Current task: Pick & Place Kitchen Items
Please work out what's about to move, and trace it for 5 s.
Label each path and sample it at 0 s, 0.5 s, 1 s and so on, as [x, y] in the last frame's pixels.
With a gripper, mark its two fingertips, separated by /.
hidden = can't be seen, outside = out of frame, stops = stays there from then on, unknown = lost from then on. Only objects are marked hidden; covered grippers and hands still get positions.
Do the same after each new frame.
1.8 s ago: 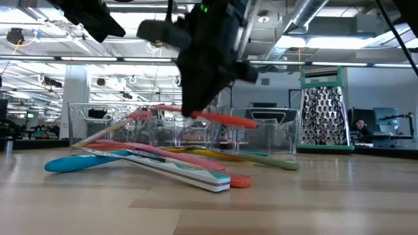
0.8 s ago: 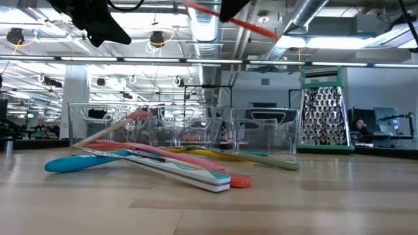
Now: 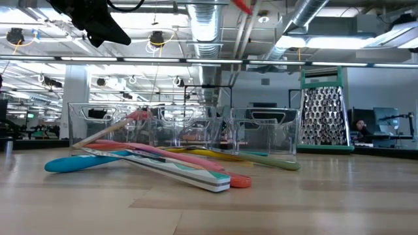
red silicone spatula: [239, 3] [219, 34] [217, 55] [214, 59] [213, 57] [213, 57] [213, 57] [214, 57] [214, 57] [214, 57] [196, 54]
robot's left gripper: [129, 43]/[129, 43] [137, 35]/[137, 35] [172, 43]/[172, 43] [183, 51]/[183, 51] [188, 37]/[188, 36] [199, 47]/[202, 43] [200, 52]/[208, 43] [200, 45]/[208, 34] [207, 46]/[211, 41] [210, 42]/[211, 41] [203, 34]/[203, 34]
robot's right gripper: outside [214, 29]/[214, 30] [214, 56]/[215, 57] [212, 60]/[213, 60] [212, 58]/[213, 58] [212, 59]/[213, 59] [212, 59]/[213, 59] [212, 59]/[213, 59] [212, 59]/[213, 59] [212, 59]/[213, 59] [209, 53]/[221, 49]

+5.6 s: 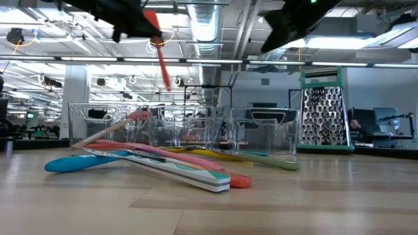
red silicone spatula: [159, 48] [132, 76] [125, 94] [123, 110] [121, 121] [126, 132] [123, 144] stops
robot's left gripper: [159, 35]/[159, 35] [135, 66]/[135, 66] [135, 80]/[136, 80] [136, 102]/[136, 102] [136, 110]/[136, 110] [137, 109]/[139, 108] [146, 105]/[146, 105] [155, 75]/[155, 75] [121, 33]/[121, 33] [98, 13]/[98, 13] [87, 7]/[87, 7]
robot's right gripper: [263, 51]/[263, 51] [271, 44]/[271, 44] [276, 53]/[276, 53] [277, 59]/[277, 59] [277, 59]/[277, 59] [278, 60]/[278, 60] [278, 60]/[278, 60] [277, 59]/[277, 59] [276, 55]/[276, 55] [272, 45]/[272, 45] [263, 42]/[263, 42]

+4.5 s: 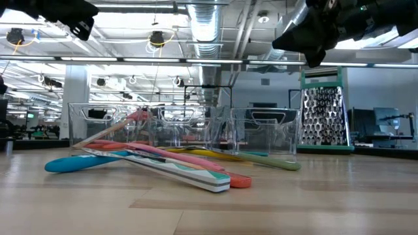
robot's left gripper: [98, 13]/[98, 13] [87, 7]/[87, 7] [82, 3]/[81, 3] [80, 10]/[79, 9] [80, 13]/[80, 13] [85, 27]/[85, 27] stops
robot's right gripper: [272, 45]/[272, 45] [263, 42]/[263, 42] [223, 42]/[223, 42] [237, 77]/[237, 77] [245, 102]/[245, 102] [239, 117]/[249, 118] [247, 130]/[262, 130] [238, 147]/[252, 148] [238, 164]/[251, 163] [242, 165]/[249, 165] [243, 166]/[249, 165]

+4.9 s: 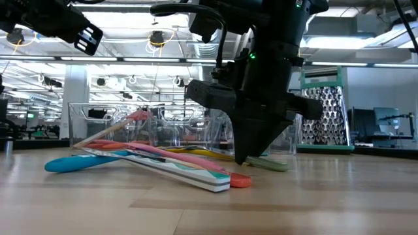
knife with olive green handle: [243, 158] [248, 151] [243, 155] [240, 157] [240, 157] [240, 157] [240, 157] [240, 157] [239, 157] [236, 157] [234, 157]
robot's left gripper: [87, 25]/[87, 25] [87, 25]/[87, 25] [90, 17]/[90, 17] [121, 38]/[119, 35] [123, 35]/[121, 32] [123, 35]/[122, 33] [123, 38]/[122, 35] [123, 38]/[122, 35] [123, 38]/[122, 36] [120, 51]/[119, 49] [124, 49]/[123, 47]
robot's right gripper: [243, 166]/[249, 165] [247, 155]/[252, 155] [238, 113]/[239, 113] [228, 94]/[229, 94] [230, 98]/[230, 98] [225, 112]/[229, 113] [217, 143]/[230, 143] [223, 152]/[238, 150] [220, 167]/[234, 164] [224, 167]/[228, 166] [226, 167]/[230, 166]

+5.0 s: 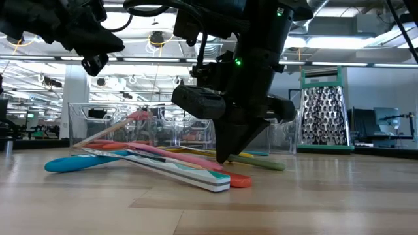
knife with olive green handle: [234, 157] [233, 157] [232, 157] [231, 156] [229, 156] [224, 153] [218, 134] [212, 126] [210, 125] [212, 126] [214, 128]
robot's left gripper: [124, 49]/[123, 47] [141, 90]/[142, 88] [159, 114]/[160, 111] [161, 129]/[163, 127] [163, 132]/[166, 126] [165, 134]/[173, 118] [168, 131]/[176, 116] [184, 115]/[191, 98] [185, 130]/[192, 114] [189, 122]/[192, 115] [193, 112]/[193, 112]
robot's right gripper: [226, 167]/[230, 166] [226, 167]/[229, 166] [221, 161]/[224, 160] [219, 160]/[222, 159] [218, 159]/[221, 158] [213, 156]/[217, 155] [208, 135]/[211, 135] [200, 127]/[204, 127] [200, 125]/[204, 124] [202, 125]/[205, 125] [204, 126]/[208, 126]

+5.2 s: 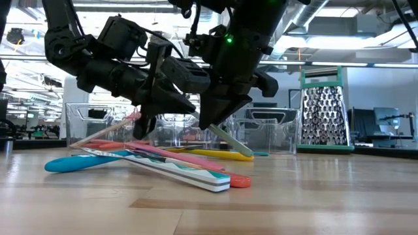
knife with olive green handle: [214, 129] [217, 118] [220, 107] [218, 95] [201, 77] [192, 74] [196, 92] [200, 111] [198, 124] [185, 128] [175, 130]
robot's left gripper: [194, 110]/[194, 110] [195, 108]/[195, 108] [196, 105]/[196, 105] [200, 63]/[200, 63] [174, 39]/[174, 39] [182, 56]/[182, 56] [186, 74]/[186, 74] [196, 98]/[196, 98] [195, 107]/[195, 107] [189, 114]/[190, 114] [182, 126]/[182, 126]
robot's right gripper: [204, 128]/[208, 127] [201, 130]/[213, 129] [205, 88]/[224, 94] [256, 44]/[265, 56] [271, 52]/[272, 52] [269, 37]/[269, 37] [305, 39]/[305, 39] [321, 67]/[321, 67] [329, 80]/[329, 80] [329, 84]/[329, 84] [324, 84]/[324, 84]

